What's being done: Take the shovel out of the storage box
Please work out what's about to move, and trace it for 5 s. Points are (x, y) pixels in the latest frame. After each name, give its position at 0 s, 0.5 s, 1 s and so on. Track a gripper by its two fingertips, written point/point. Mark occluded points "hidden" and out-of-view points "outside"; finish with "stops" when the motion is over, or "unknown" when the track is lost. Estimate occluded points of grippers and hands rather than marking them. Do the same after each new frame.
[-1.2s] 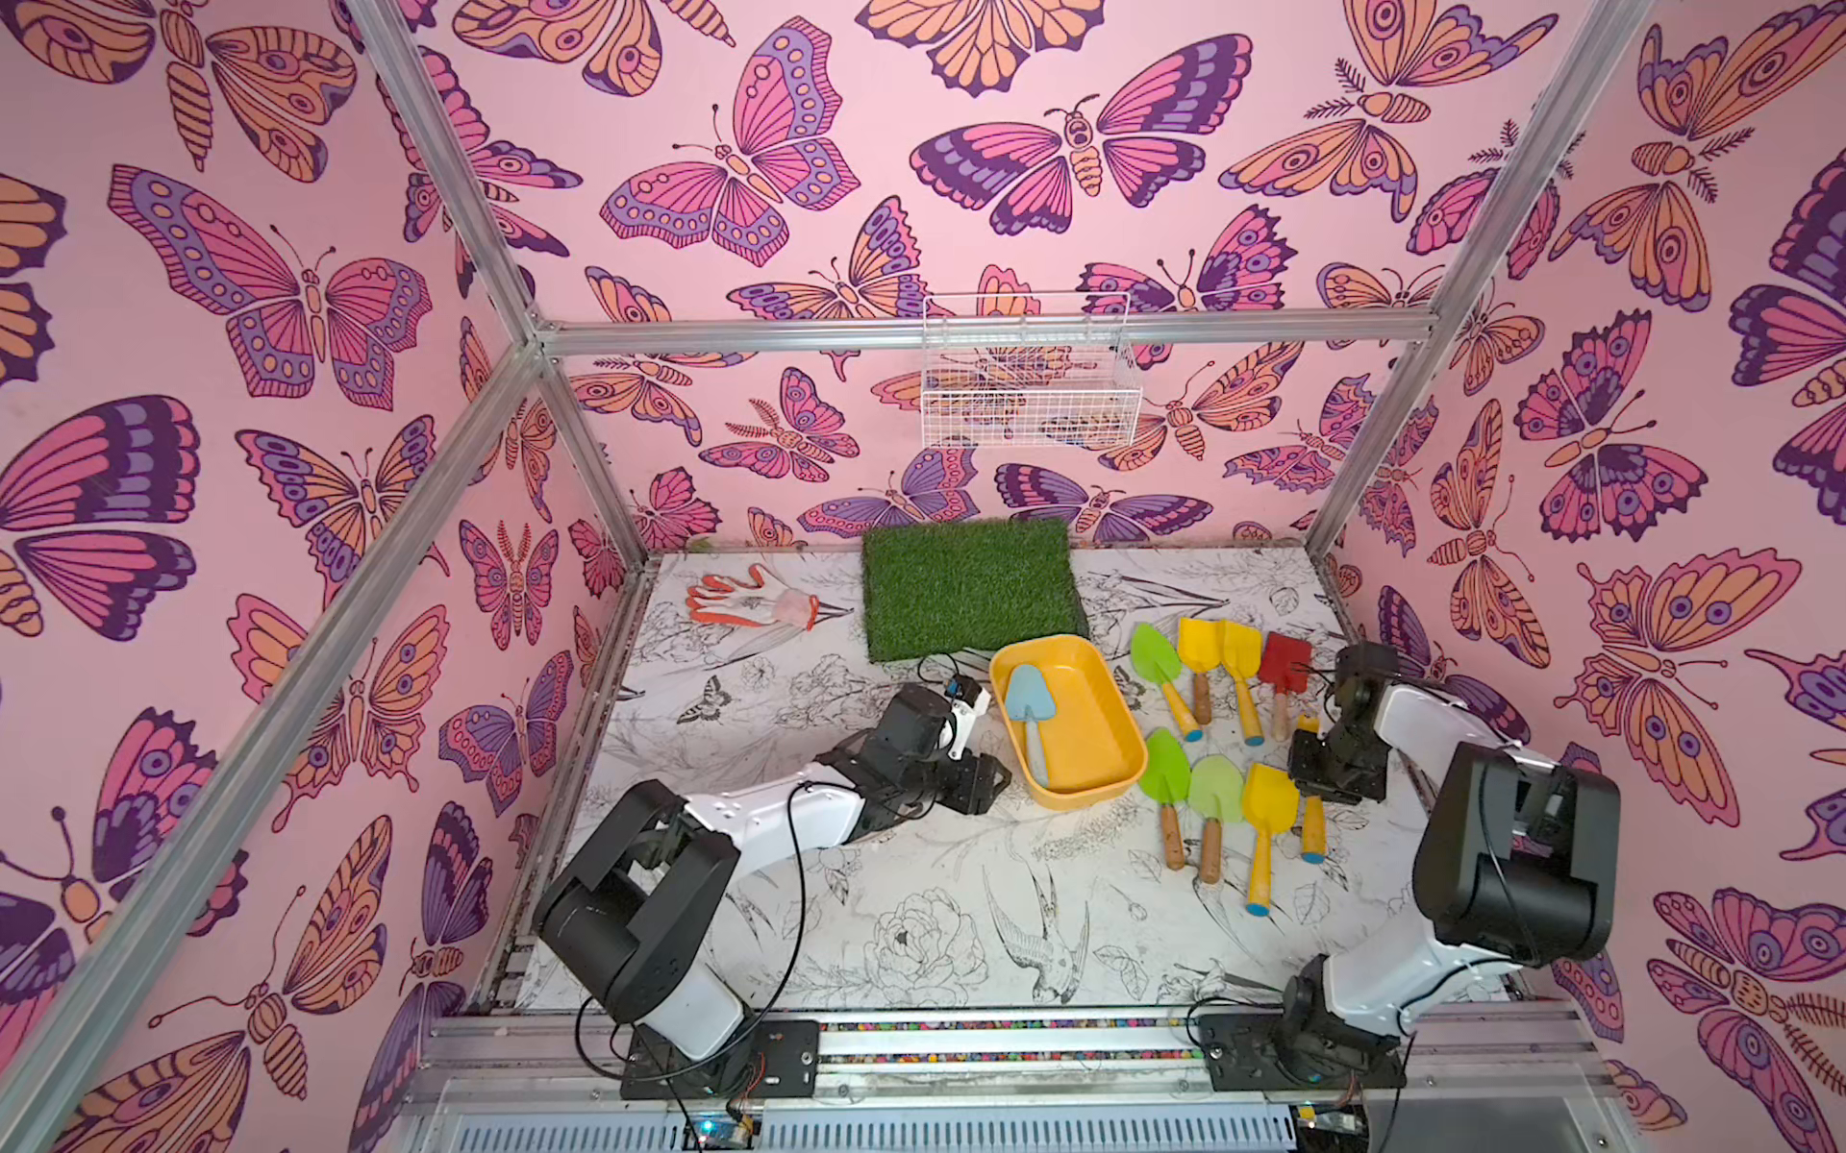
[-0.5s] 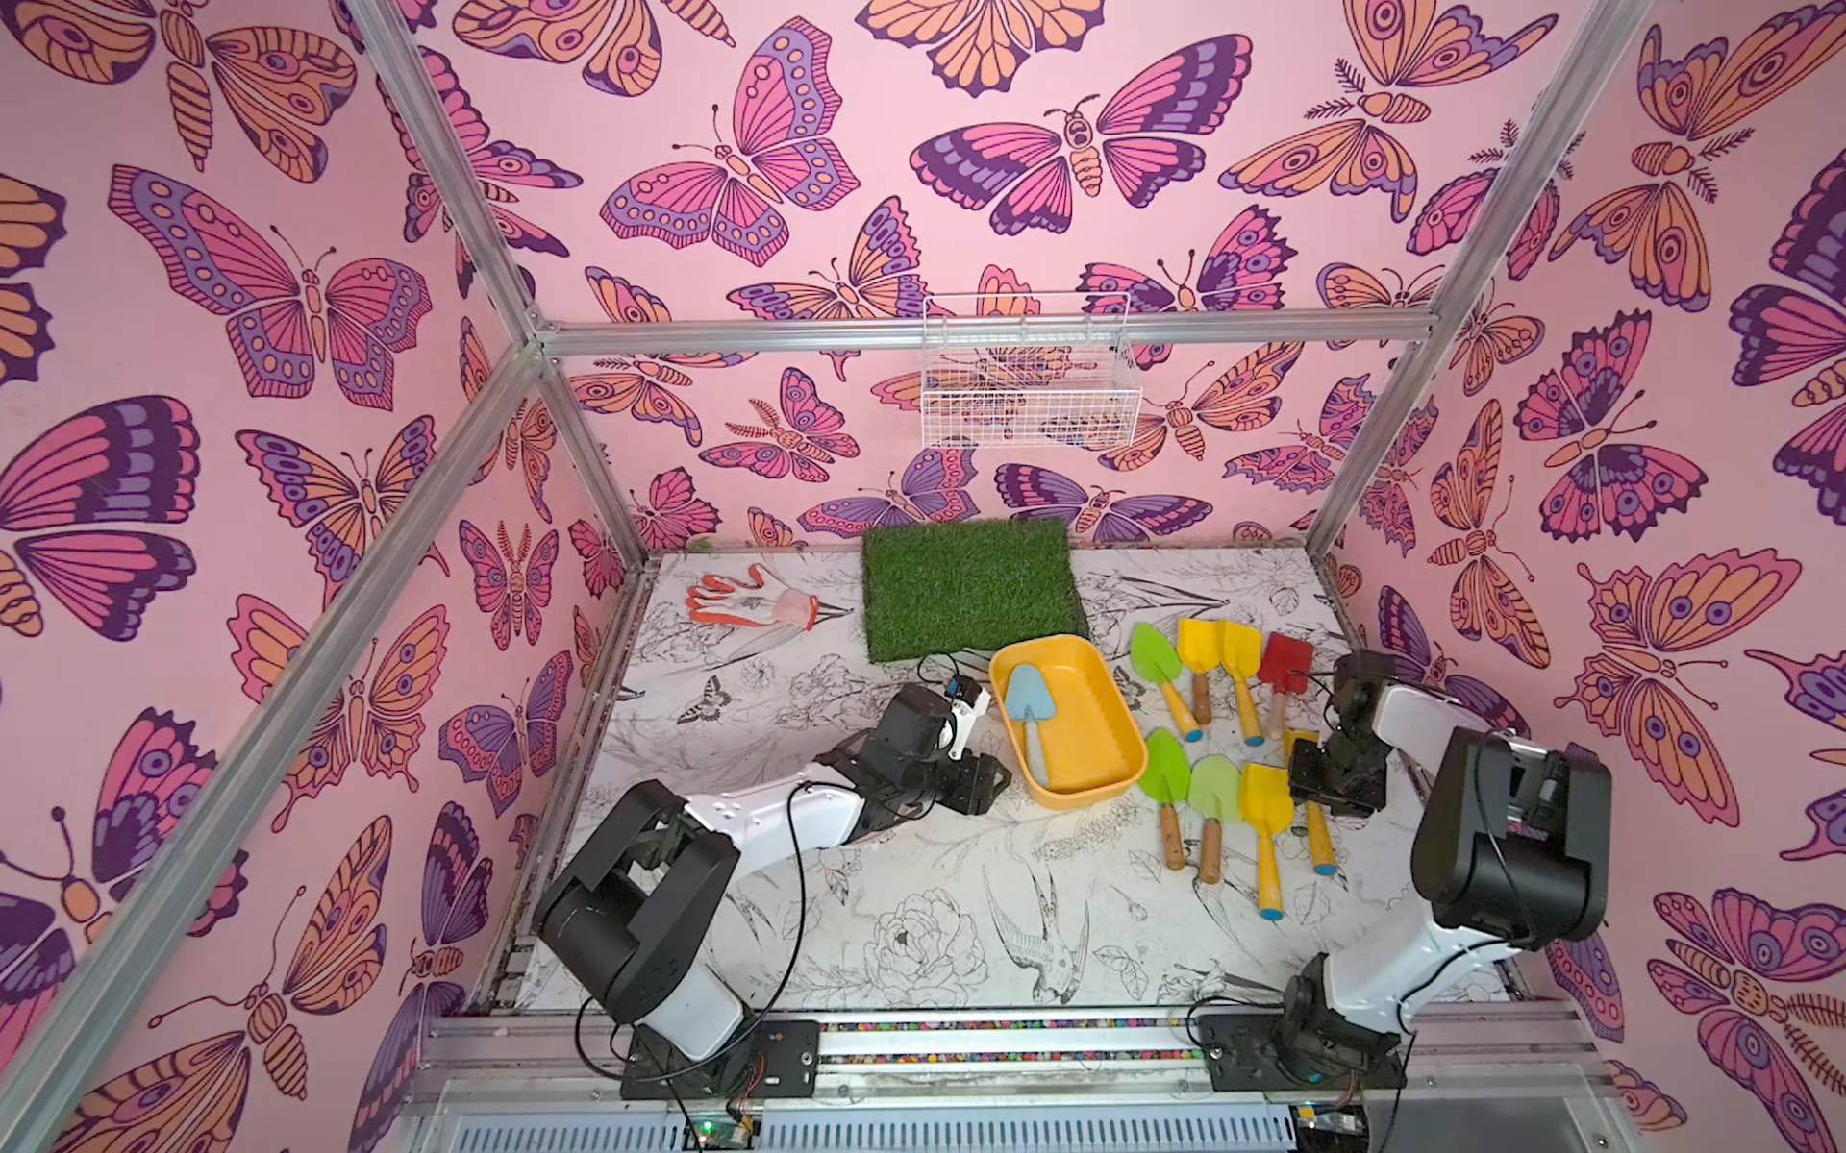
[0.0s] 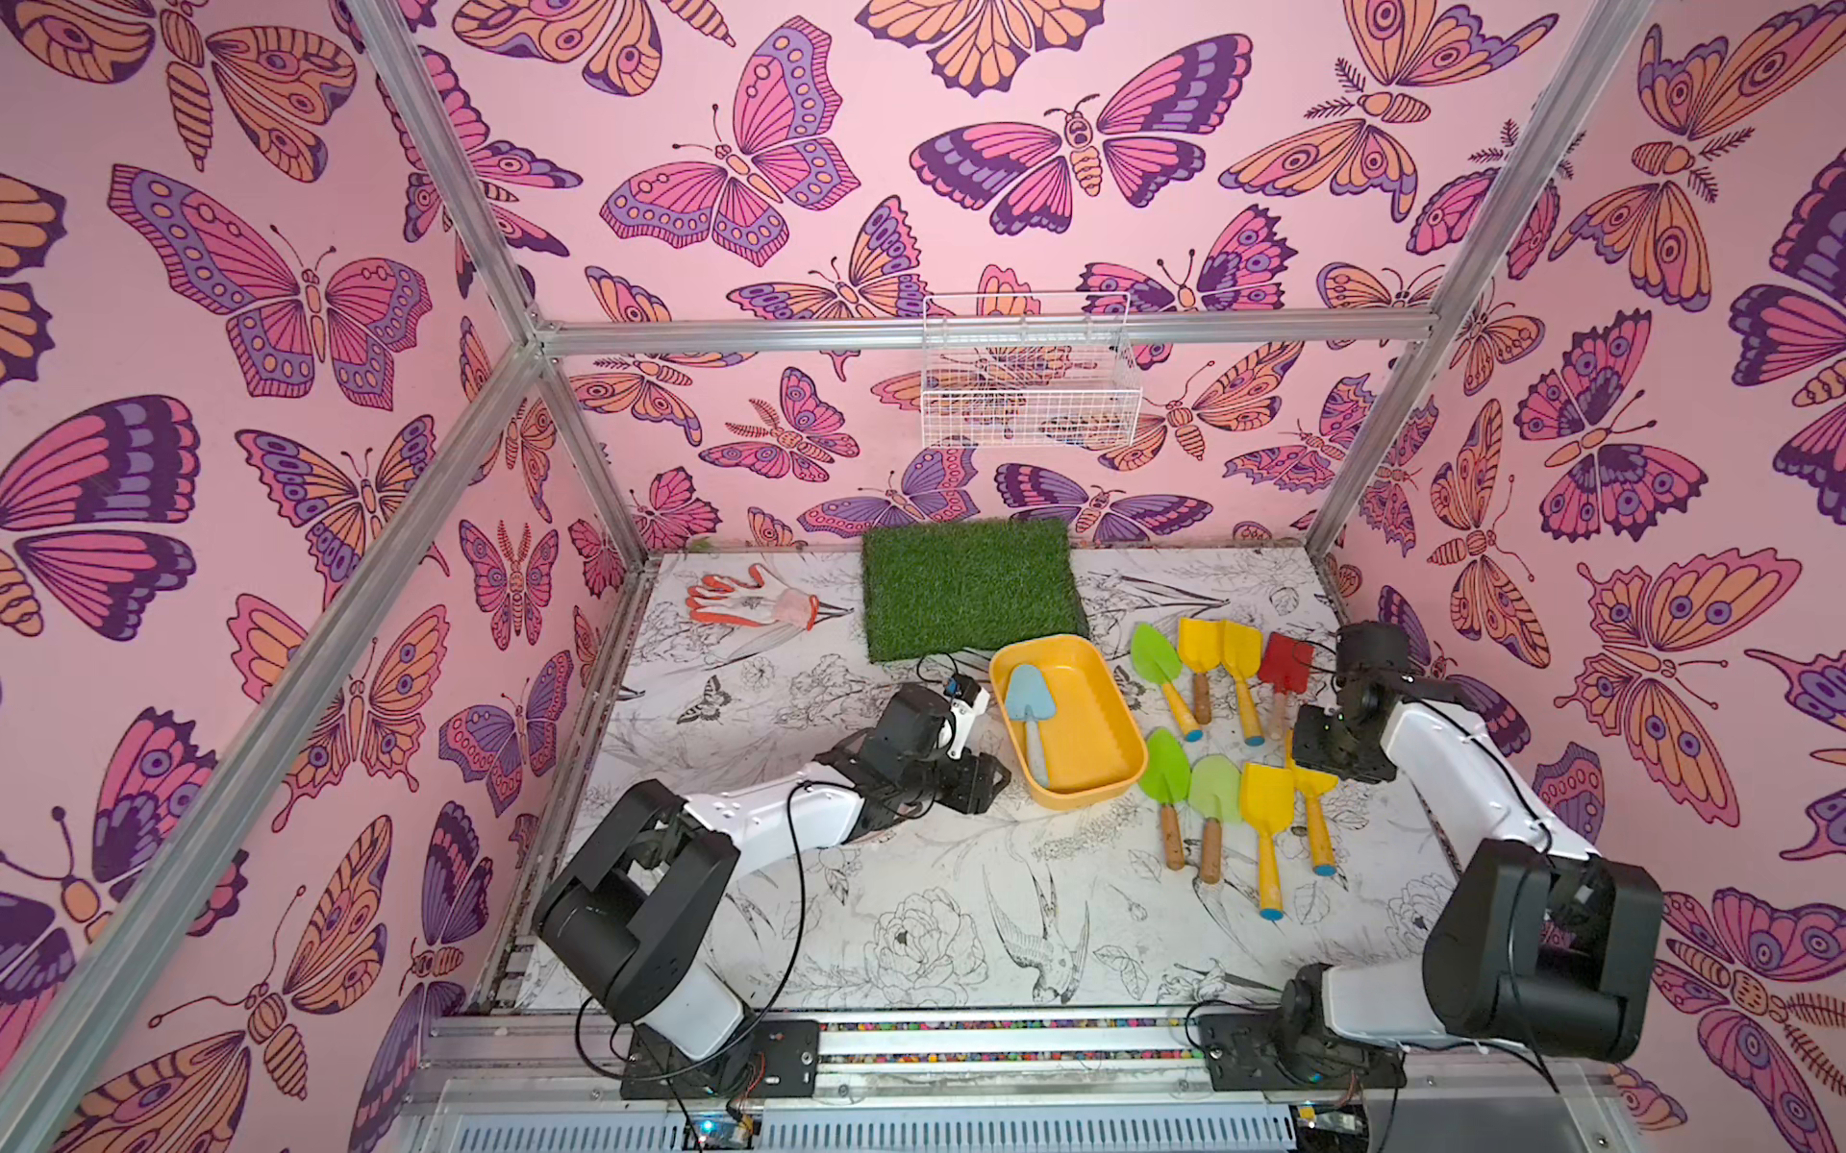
light blue shovel: (1033, 715) (1033, 715) (1033, 715) (1033, 715) (1033, 715) (1042, 715) (1053, 715) (1077, 707) (1165, 717) (1265, 744) (1338, 768)
robot's right gripper: (1306, 756)/(1340, 765) (1191, 719)/(1217, 719) (1098, 700)/(1122, 701) (1038, 713)/(1062, 716) (1015, 730)/(1041, 731) (1035, 736)/(1052, 736) (1046, 729)/(1059, 728) (1068, 721)/(1081, 720) (1157, 727)/(1171, 729) (1252, 770)/(1268, 775) (1334, 781)/(1351, 786)

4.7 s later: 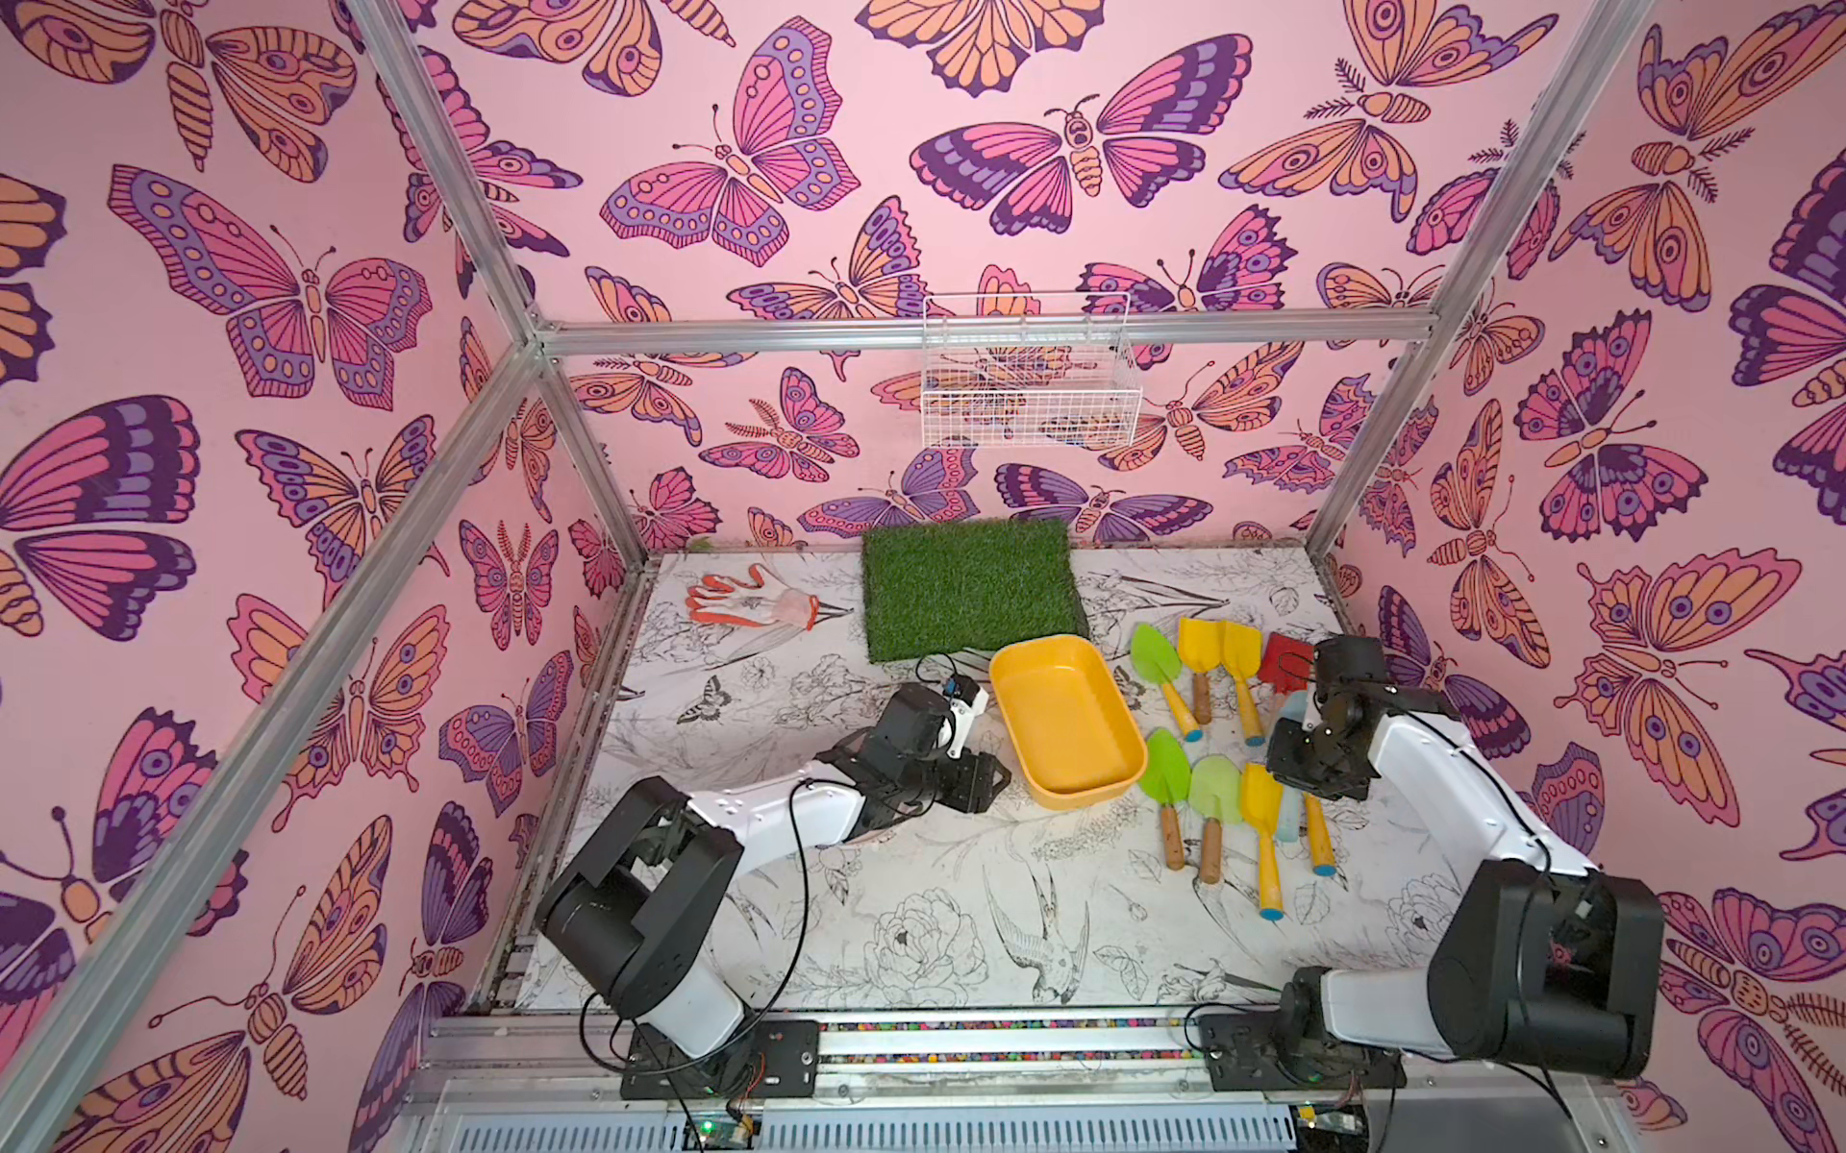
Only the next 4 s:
light blue shovel: (1295, 752) (1359, 775) (1378, 786) stops
robot's left gripper: (975, 767)/(1009, 778) (975, 769)/(1009, 781) (976, 765)/(1010, 776) (975, 763)/(1009, 775) (975, 763)/(1009, 775) (968, 751)/(1004, 764) (886, 687)/(933, 696) (732, 708)/(789, 705) (707, 719)/(760, 711)
robot's right gripper: (1282, 776)/(1297, 781) (1349, 782)/(1366, 786) (1370, 801)/(1386, 805) (1365, 806)/(1383, 812) (1371, 785)/(1410, 798) (1300, 723)/(1340, 729) (1244, 702)/(1279, 708) stops

